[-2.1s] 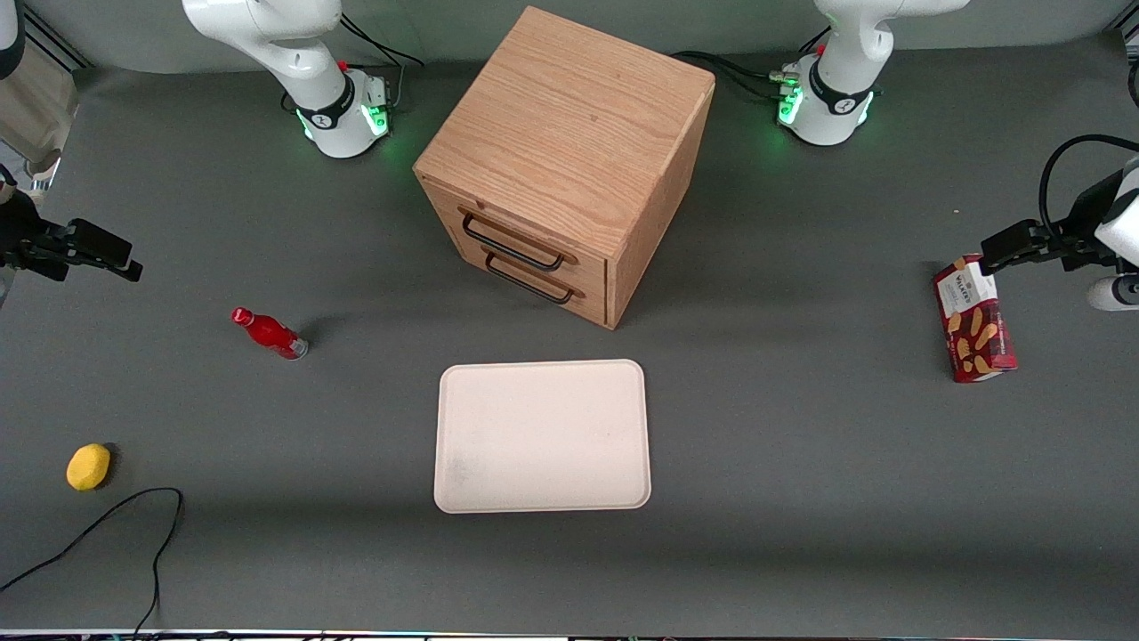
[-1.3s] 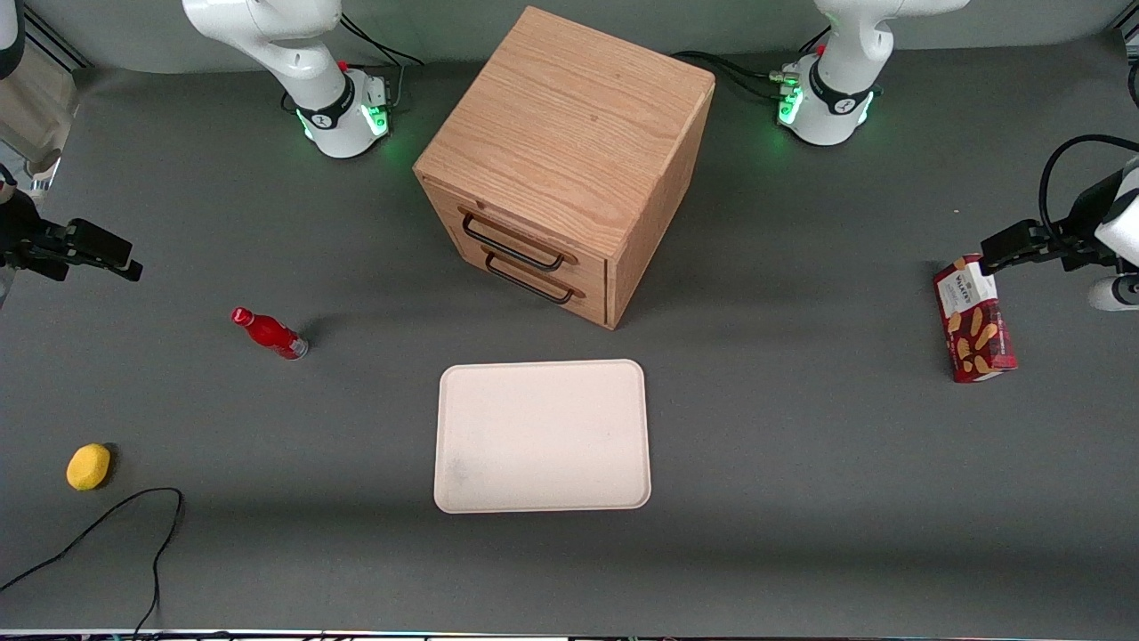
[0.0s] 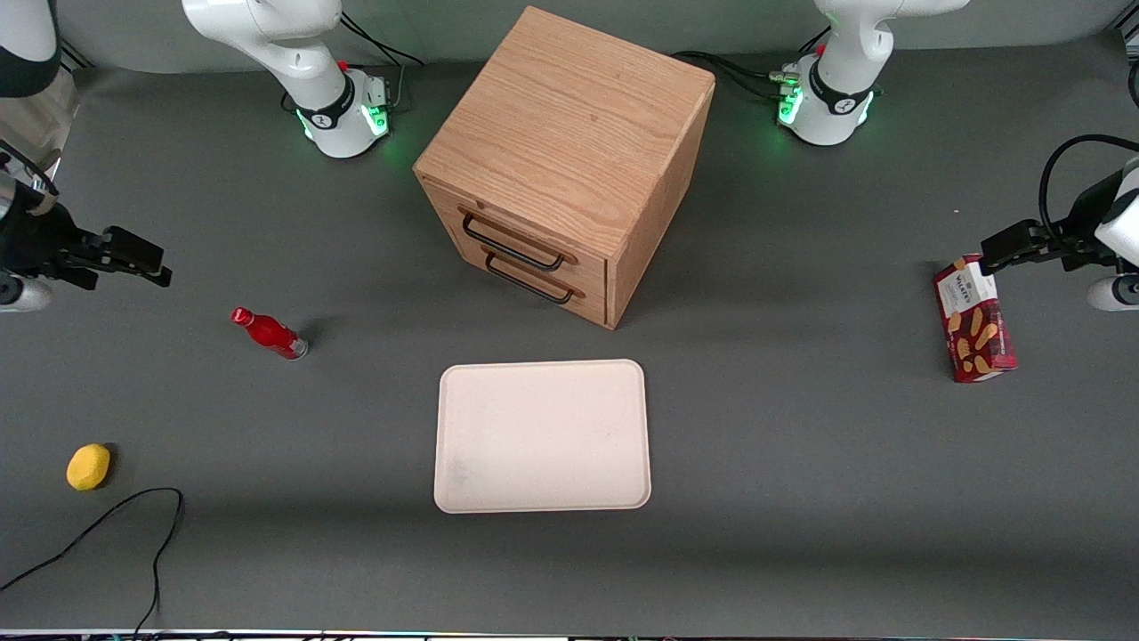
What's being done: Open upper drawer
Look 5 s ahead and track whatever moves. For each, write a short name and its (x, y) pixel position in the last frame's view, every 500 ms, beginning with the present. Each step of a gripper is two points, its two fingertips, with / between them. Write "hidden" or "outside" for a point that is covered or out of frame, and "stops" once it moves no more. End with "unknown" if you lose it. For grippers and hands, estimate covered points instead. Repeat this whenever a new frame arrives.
gripper: (98, 283)/(165, 280) (170, 327)/(238, 316) (277, 345)/(342, 320) (363, 324)/(420, 285) (428, 308)/(471, 258) (453, 301)/(489, 249) (466, 296)/(498, 243) (471, 292)/(501, 237) (468, 289)/(494, 232) (469, 283)/(495, 226) (477, 288)/(501, 234)

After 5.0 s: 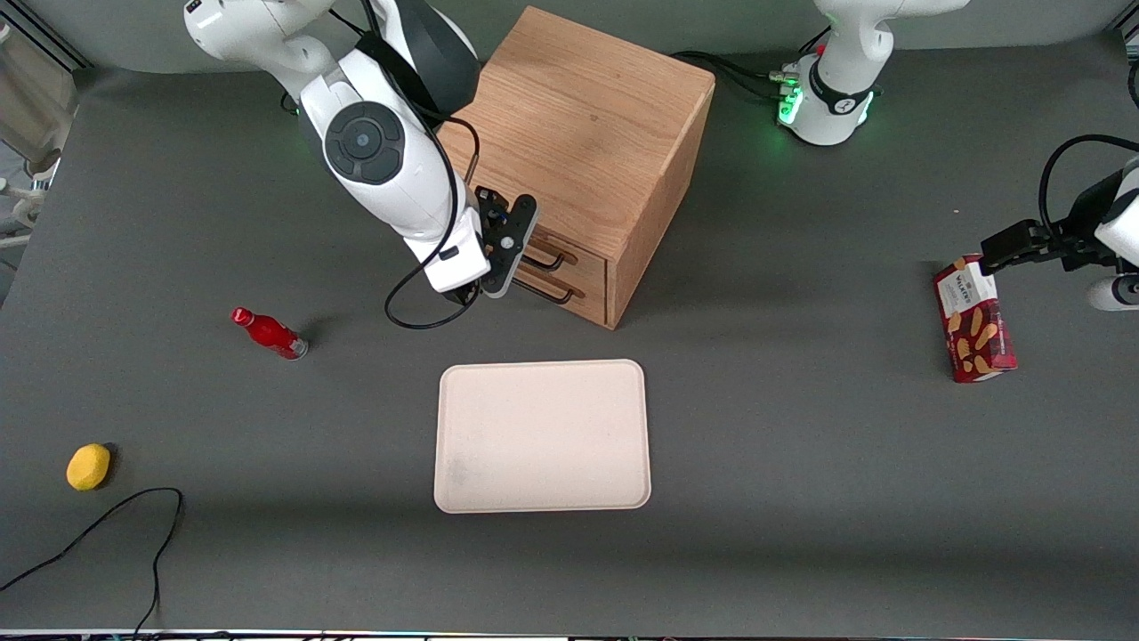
wooden upper drawer: (552, 171) (552, 171) (552, 171) (552, 171) (552, 171) (552, 171) (552, 171) (552, 171) (546, 183) (539, 195) (532, 207)
gripper: (477, 288)/(501, 234) (479, 293)/(503, 240) (480, 299)/(504, 247) (482, 297)/(505, 246) (487, 299)/(510, 248) (489, 302)/(512, 252) (490, 304)/(512, 254) (491, 305)/(513, 255) (484, 317)/(506, 267) (475, 333)/(499, 283) (469, 347)/(496, 297)

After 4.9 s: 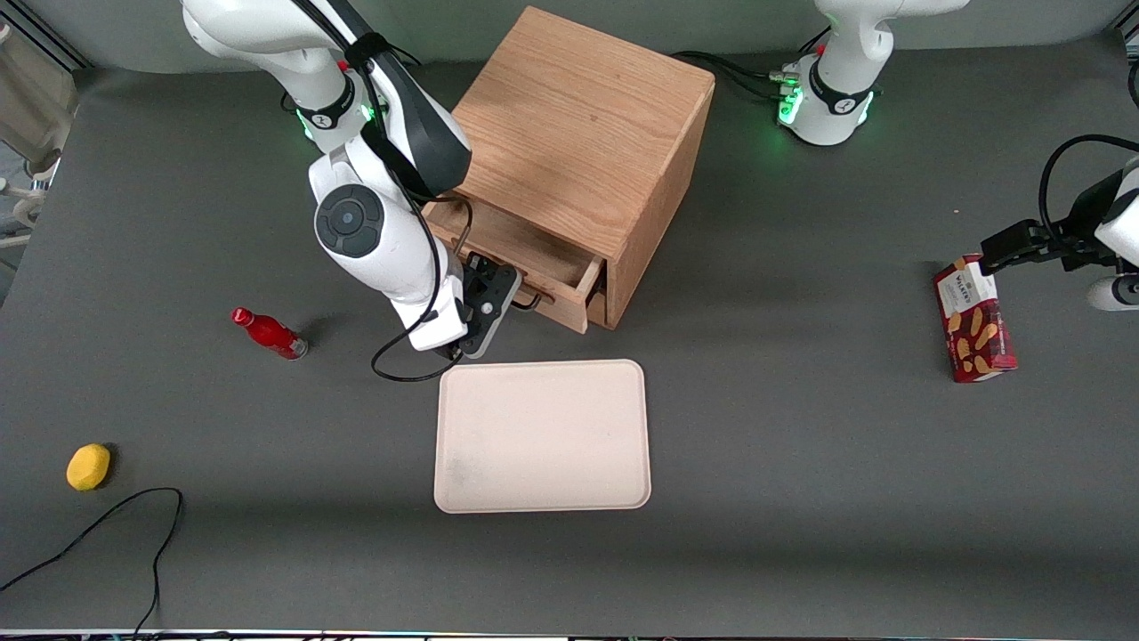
wooden upper drawer: (534, 205) (528, 214) (521, 229) (514, 240) (509, 248) (505, 255) (502, 258) (496, 269) (495, 271) (492, 277) (487, 286)
gripper: (469, 344)/(495, 295) (462, 355)/(490, 306) (449, 370)/(479, 321) (442, 382)/(473, 333) (436, 390)/(468, 341) (431, 399)/(462, 349) (430, 403)/(460, 353) (419, 414)/(451, 365) (416, 413)/(452, 366) (410, 415)/(447, 369) (398, 427)/(435, 381)

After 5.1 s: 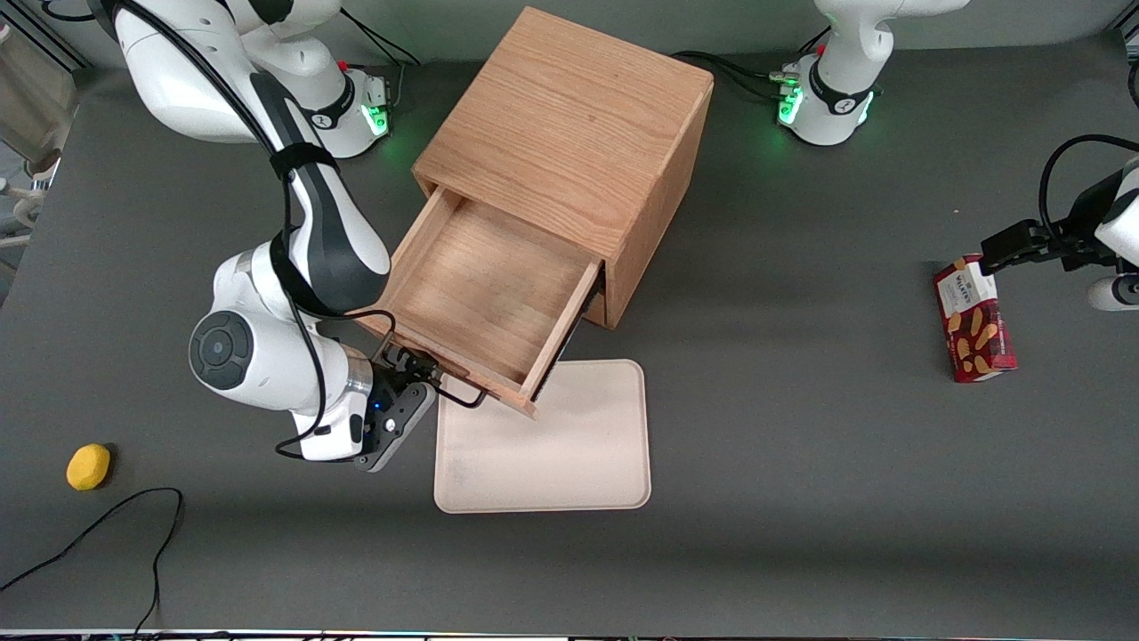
gripper: (399, 430)/(435, 384) (393, 443)/(428, 395) (391, 447)/(426, 399) (384, 435)/(418, 384) (342, 428)/(382, 373) (282, 391)/(335, 338) (210, 347)/(274, 304) (141, 293)/(214, 262) (114, 278)/(190, 253) (97, 268)/(172, 258) (46, 274)/(120, 272)

